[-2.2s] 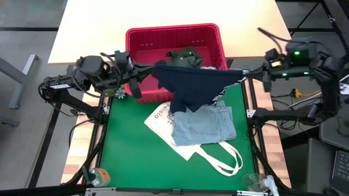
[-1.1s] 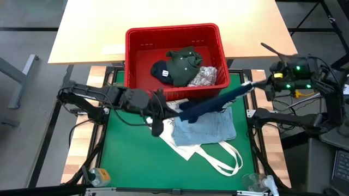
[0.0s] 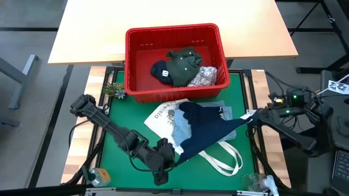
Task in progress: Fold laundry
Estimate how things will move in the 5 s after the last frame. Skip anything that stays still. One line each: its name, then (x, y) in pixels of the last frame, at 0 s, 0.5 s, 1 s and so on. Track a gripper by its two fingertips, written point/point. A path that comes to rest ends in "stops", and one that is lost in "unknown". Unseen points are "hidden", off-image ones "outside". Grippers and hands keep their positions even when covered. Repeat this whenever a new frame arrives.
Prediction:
navy boxer briefs: (207, 128) (206, 130) (205, 128) (202, 127) (200, 132) (202, 139) (206, 144) (208, 146) stops
robot's left gripper: (176, 167)/(176, 167) (176, 169)/(176, 169) (177, 168)/(177, 168) (177, 167)/(177, 167) (175, 171)/(175, 171) (174, 173)/(174, 173) (175, 181)/(175, 181) (174, 183)/(174, 183) (175, 178)/(175, 184) (180, 169)/(180, 175) (185, 146)/(186, 151)
robot's right gripper: (251, 115)/(251, 115) (251, 119)/(251, 119) (249, 110)/(249, 110) (233, 106)/(233, 106) (226, 121)/(226, 121) (234, 150)/(234, 150) (244, 168)/(244, 168) (246, 172)/(246, 172) (246, 174)/(246, 173) (253, 175)/(254, 170) (253, 172)/(253, 166)

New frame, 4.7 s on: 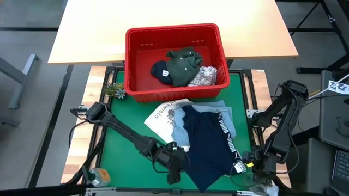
robot's left gripper: (183, 163)/(184, 169) (186, 137)/(187, 141) (188, 116)/(190, 119) (189, 118)/(191, 121) (189, 122)/(190, 125) (188, 126)/(188, 126) (182, 133)/(182, 133) (176, 136)/(176, 136) (174, 134)/(175, 138) (161, 120)/(162, 125) (156, 116)/(157, 120)
robot's right gripper: (255, 175)/(256, 169) (250, 163)/(250, 158) (237, 142)/(238, 137) (231, 136)/(233, 131) (225, 133)/(226, 127) (221, 121)/(223, 116) (218, 119)/(220, 115) stops

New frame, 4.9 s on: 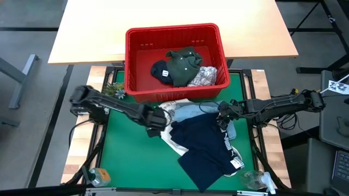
robot's left gripper: (153, 115)/(155, 120) (168, 121)/(169, 125) (170, 123)/(171, 127) (174, 125)/(175, 128) (175, 123)/(175, 123) (173, 119)/(173, 119) (173, 125)/(174, 129) (176, 124)/(177, 128) (176, 122)/(176, 122) (170, 119)/(170, 119) (169, 122)/(169, 123)

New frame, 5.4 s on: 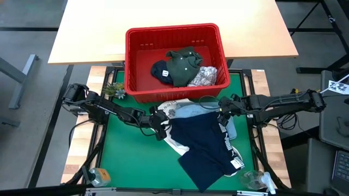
robot's left gripper: (168, 121)/(170, 125) (168, 120)/(170, 125) (169, 120)/(170, 125) (169, 120)/(170, 125) (169, 120)/(170, 125) (169, 120)/(170, 125) (169, 131)/(170, 136) (173, 133)/(174, 137) (174, 134)/(175, 138) (176, 136)/(177, 140) (176, 142)/(176, 142)
robot's right gripper: (218, 112)/(221, 108) (217, 113)/(221, 107) (216, 115)/(219, 108) (216, 117)/(217, 113) (218, 112)/(218, 112) (223, 108)/(223, 107) (221, 111)/(224, 105) (221, 112)/(224, 106) (221, 112)/(224, 106) (221, 113)/(224, 106) (225, 116)/(227, 112)

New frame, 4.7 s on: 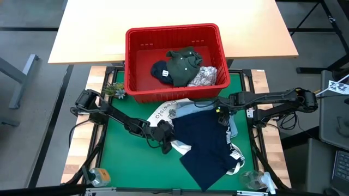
robot's left gripper: (177, 138)/(177, 140) (175, 146)/(175, 146) (172, 148)/(172, 148) (172, 147)/(172, 147) (172, 148)/(172, 148) (173, 143)/(173, 147) (180, 135)/(181, 138) (180, 120)/(182, 123) (182, 117)/(183, 120) (182, 125)/(184, 128) (181, 116)/(183, 118)
robot's right gripper: (221, 116)/(224, 110) (227, 109)/(229, 106) (221, 125)/(222, 121) (223, 129)/(224, 125) (230, 130)/(232, 126) (230, 129)/(231, 125) (225, 123)/(227, 119) (217, 116)/(219, 112) (217, 113)/(219, 109) stops

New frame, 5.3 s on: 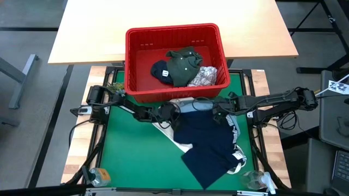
robot's left gripper: (180, 114)/(182, 117) (179, 111)/(181, 113) (176, 110)/(178, 112) (179, 108)/(180, 111) (180, 125)/(181, 128) (179, 132)/(180, 135) (179, 133)/(180, 137) (179, 132)/(180, 136) (179, 132)/(180, 136) (187, 140)/(186, 144) (205, 161)/(204, 167)
robot's right gripper: (218, 108)/(220, 105) (219, 105)/(222, 102) (226, 105)/(228, 102) (227, 105)/(230, 102) (227, 121)/(228, 117) (229, 141)/(229, 136) (237, 156)/(236, 151) (237, 159)/(237, 151) (239, 164)/(238, 154) stops

